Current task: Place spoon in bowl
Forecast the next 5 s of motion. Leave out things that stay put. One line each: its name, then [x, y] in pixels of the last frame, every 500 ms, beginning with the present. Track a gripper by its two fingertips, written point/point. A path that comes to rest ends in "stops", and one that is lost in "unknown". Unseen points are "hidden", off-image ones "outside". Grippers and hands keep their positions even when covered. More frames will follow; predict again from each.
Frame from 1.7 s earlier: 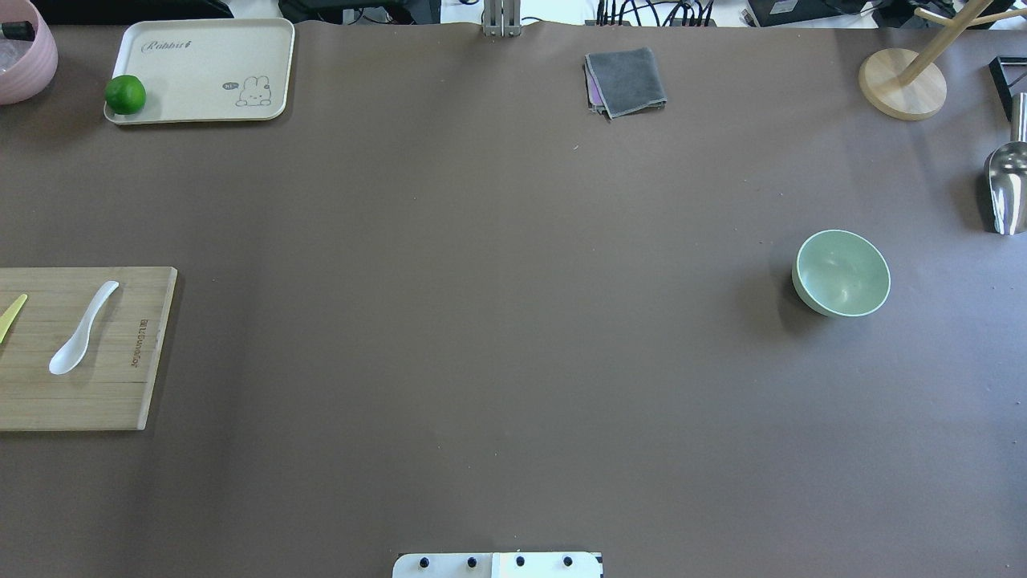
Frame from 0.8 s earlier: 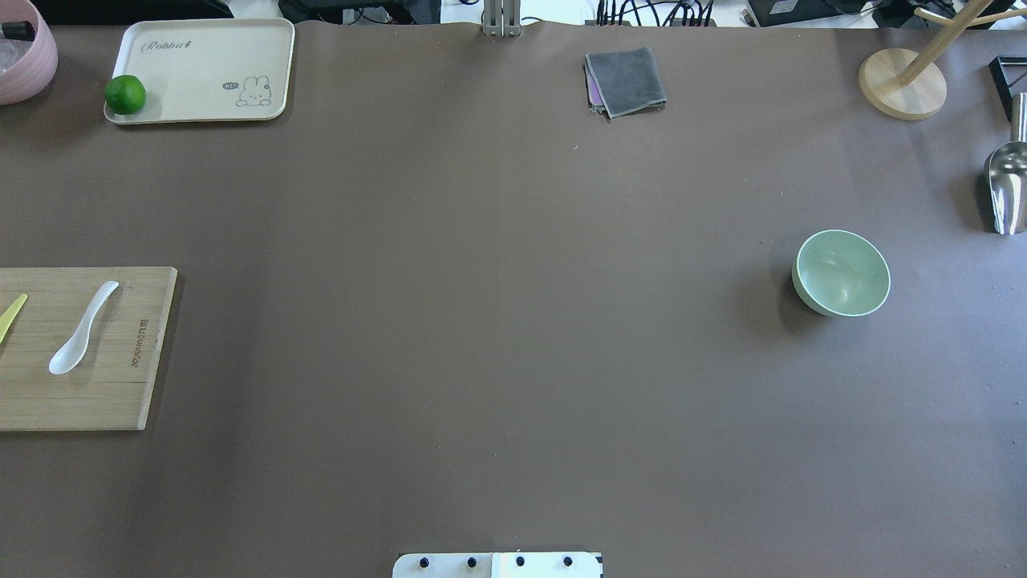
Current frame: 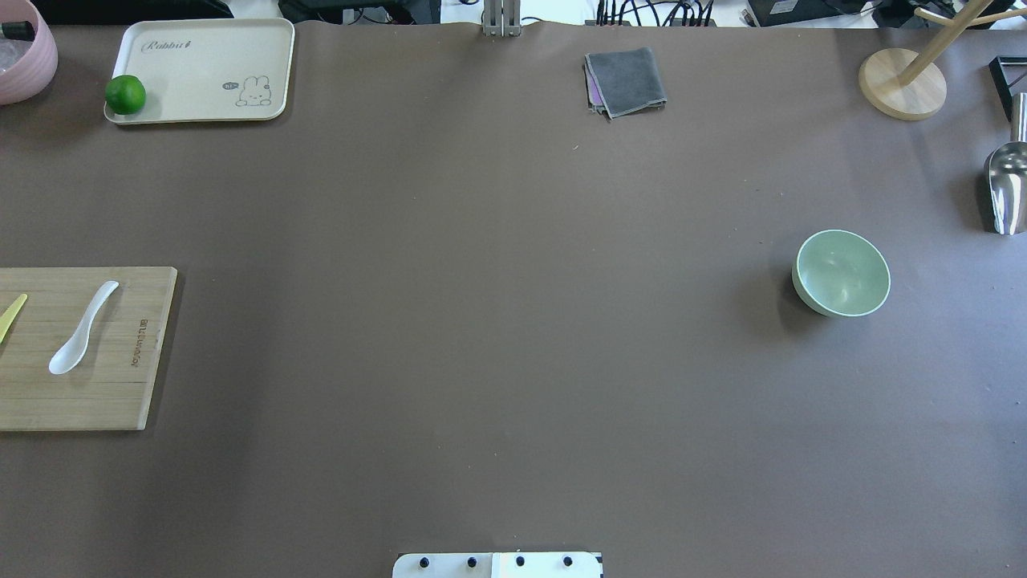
light green bowl: [841, 273] [841, 273] [841, 273] [841, 273] [841, 273] [841, 273] [839, 272] [797, 265] [708, 278] [598, 323] [489, 368]
robot's left gripper: outside outside outside outside outside outside outside/[6, 245] outside/[24, 259] [27, 272]/[79, 287] [29, 291]/[81, 307] [43, 302]/[92, 320]
robot's right gripper: outside outside outside outside [920, 278]/[965, 268] [860, 273]/[901, 266] [860, 272]/[877, 269] [841, 260]/[843, 260] [710, 285]/[712, 286] [564, 348]/[567, 348] [521, 382]/[523, 382]

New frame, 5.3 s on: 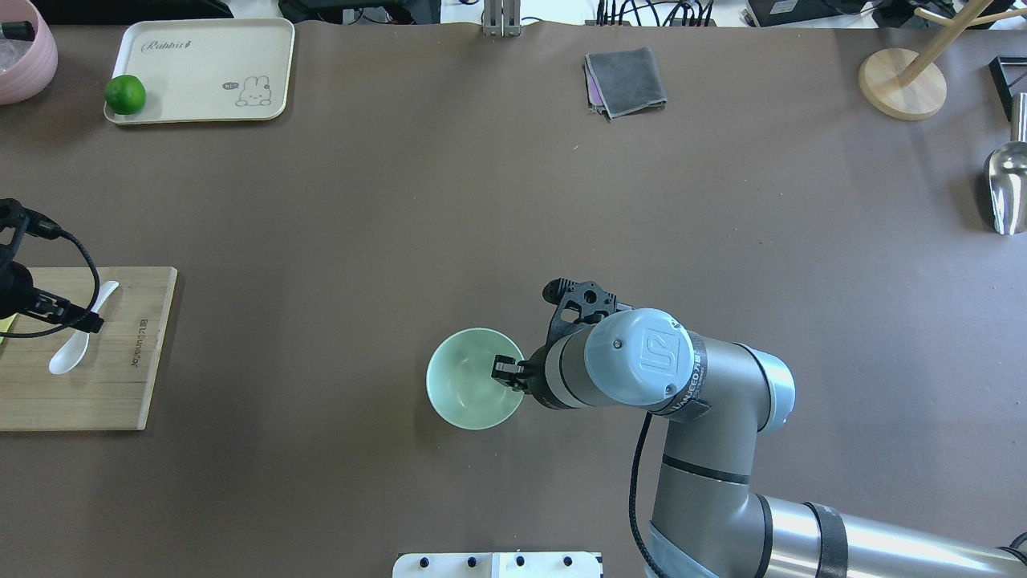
white ceramic spoon: [82, 331] [82, 331] [81, 329] [118, 316] [221, 299] [328, 325] [435, 351] [483, 362] stops
robot's left gripper: [50, 308]/[97, 325] [63, 312]/[104, 328] [82, 317]/[98, 323] [114, 304]/[118, 306] [236, 288]/[240, 288] [422, 339]/[426, 339] [472, 352]/[477, 352] [415, 316]/[456, 320] [221, 237]/[276, 257] outside/[2, 234] outside
robot's right gripper: [517, 383]/[523, 385] [490, 374]/[543, 387] [489, 368]/[550, 383] [501, 354]/[561, 371] [562, 319]/[621, 337] [664, 289]/[723, 298] [736, 283]/[795, 287] [786, 283]/[846, 285] [903, 280]/[964, 276] [1021, 268]/outside outside

